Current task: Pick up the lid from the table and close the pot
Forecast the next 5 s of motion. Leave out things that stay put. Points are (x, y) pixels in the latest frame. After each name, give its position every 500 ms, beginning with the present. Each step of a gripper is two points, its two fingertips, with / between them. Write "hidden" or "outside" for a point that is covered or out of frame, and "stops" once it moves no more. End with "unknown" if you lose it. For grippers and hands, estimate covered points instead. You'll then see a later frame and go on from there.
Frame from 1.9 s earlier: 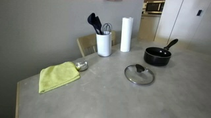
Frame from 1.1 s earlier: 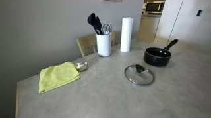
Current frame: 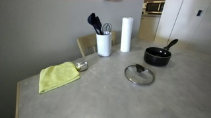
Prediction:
gripper: outside outside/(210, 41) (195, 39)/(183, 36) (193, 40)/(182, 39) (177, 48)/(171, 49) (167, 55)/(162, 59) (160, 60)/(153, 65) (146, 61)/(138, 65) (141, 62)/(132, 66) (143, 67)/(134, 71) (139, 70)/(135, 71)

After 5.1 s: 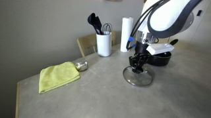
glass lid with black knob: (138, 76) (137, 74) (138, 59) (142, 48) (147, 44) (152, 43) (156, 44) (159, 47) (160, 49) (158, 50) (156, 50)
gripper: (139, 70)/(134, 72) (137, 69)/(133, 71) (138, 52)/(135, 54) (141, 41)/(140, 42) (147, 40)/(147, 40) (150, 39)/(151, 40) (155, 40)/(155, 40) (159, 44)/(159, 44) (160, 47)/(161, 47) (157, 48)/(158, 49) (154, 47)/(155, 48)

